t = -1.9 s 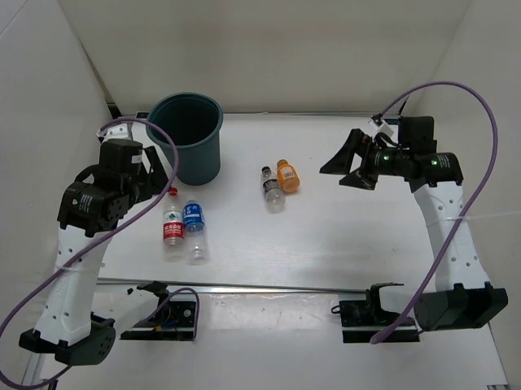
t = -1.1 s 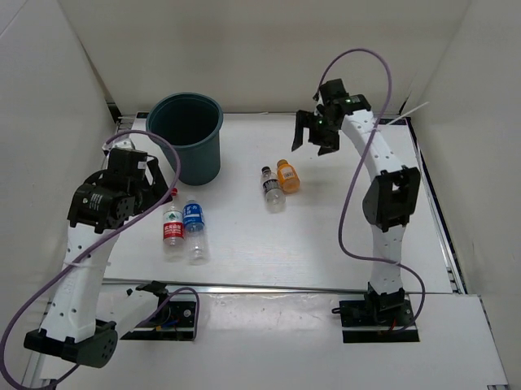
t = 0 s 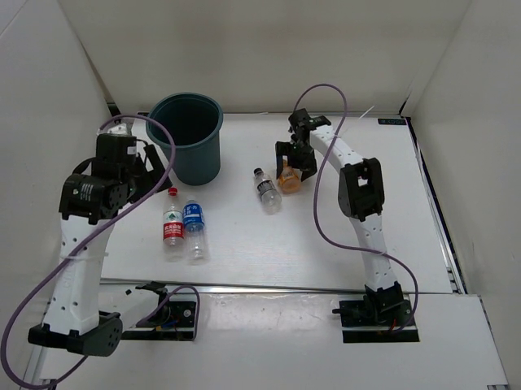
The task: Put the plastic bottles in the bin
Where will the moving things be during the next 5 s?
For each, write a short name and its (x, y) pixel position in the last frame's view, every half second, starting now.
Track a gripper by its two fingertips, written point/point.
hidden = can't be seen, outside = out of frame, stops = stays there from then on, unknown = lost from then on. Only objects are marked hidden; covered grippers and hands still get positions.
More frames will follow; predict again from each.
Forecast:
orange juice bottle: (288, 177) (290, 174) (264, 102) (221, 102) (211, 103) (205, 109) (202, 104) (200, 99) hidden hidden hidden
robot's left gripper: (134, 194)/(166, 182) (121, 187)/(153, 173) (105, 202)/(135, 182) (109, 199)/(139, 180) (110, 187)/(143, 170) (112, 186)/(146, 173) (113, 184)/(149, 176) (122, 187)/(159, 184) (124, 188)/(160, 187) (101, 178)/(139, 167) (123, 177)/(155, 162)
robot's right gripper: (278, 178)/(301, 180) (280, 178)/(296, 180) (250, 97)/(260, 108) (204, 103)/(209, 116) (199, 100)/(205, 111) (193, 107)/(199, 117) (190, 104)/(199, 111) (188, 103)/(200, 101) (173, 107)/(193, 97) (279, 50)/(310, 52) (269, 166)/(294, 162)

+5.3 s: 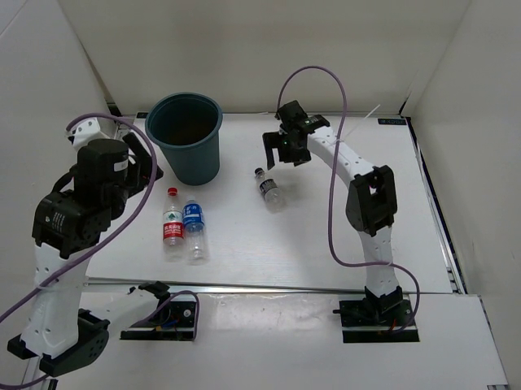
small clear bottle with black cap: (269, 189) (269, 189) (270, 189) (268, 170) (253, 116) (227, 89) (211, 90) (206, 81) (202, 98) (201, 112) hidden
robot's left gripper: (121, 180)/(153, 162) (128, 182)/(159, 166) (128, 182)/(160, 167) (129, 182)/(161, 167) (135, 184)/(166, 169) (142, 185)/(173, 171) (145, 185)/(176, 172) (140, 178)/(172, 165) (135, 179)/(167, 166) (130, 181)/(162, 167) (114, 186)/(145, 168)
robot's right gripper: (269, 168)/(293, 165) (252, 179)/(275, 176) (255, 187)/(274, 184) (259, 185)/(274, 183) (245, 93)/(261, 91) (208, 92)/(222, 88) (199, 80)/(211, 75) (195, 76)/(206, 70) (192, 91)/(203, 86) (189, 89)/(206, 81) (212, 72)/(237, 69)

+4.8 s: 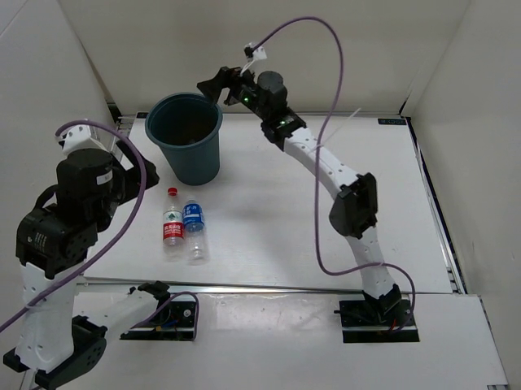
clear bottle with red label: (173, 225) (173, 225) (173, 225) (173, 225) (173, 225) (173, 225) (172, 225) (172, 223) (173, 220) (163, 205) (126, 116)
robot's left gripper: (119, 181)/(151, 165) (128, 196)/(155, 176) (153, 223)/(177, 206) (155, 234)/(178, 216) (152, 245)/(174, 228) (140, 225)/(162, 210) (154, 229)/(176, 219) (161, 232)/(181, 223) (165, 228)/(181, 219) (154, 217)/(171, 209) (115, 129)/(133, 117)
robot's right gripper: (199, 83)/(222, 78) (281, 87)/(311, 91) (301, 126)/(331, 131) (310, 129)/(340, 132) (312, 134)/(342, 136) (316, 140)/(346, 142) (323, 141)/(353, 144) (330, 143)/(361, 144) (330, 145)/(361, 145) (329, 145)/(361, 145) (322, 148)/(352, 147)

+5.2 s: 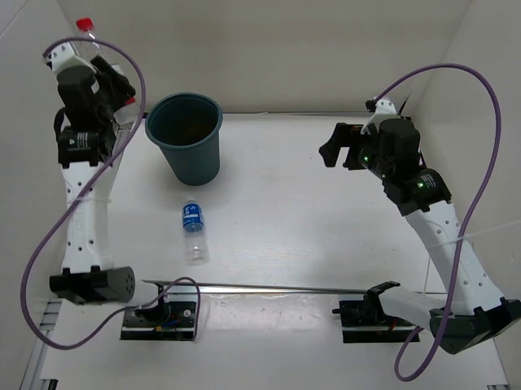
clear bottle with red label: (109, 76) (155, 71) (179, 106) (185, 126) stops
clear bottle with blue label: (195, 230) (193, 229) (193, 229) (193, 229) (193, 229) (194, 229) (191, 189) (184, 112) (170, 83) (163, 99) (170, 112)
robot's left gripper: (106, 92)/(125, 79) (151, 88)/(167, 78) (163, 96)/(187, 84) (133, 121)/(162, 110) (171, 209)/(196, 199) (181, 232)/(205, 226) (193, 232)/(207, 229) (203, 164)/(219, 162) (168, 74)/(186, 69) (146, 108)/(167, 97) (142, 85)/(169, 73)
robot's right gripper: (321, 148)/(351, 148) (323, 154)/(352, 153) (323, 159)/(353, 158) (315, 161)/(343, 161) (312, 166)/(339, 166) (312, 168)/(339, 167) (315, 171)/(342, 169) (314, 174)/(342, 173) (313, 174)/(339, 174) (321, 173)/(349, 172) (319, 176)/(347, 177)

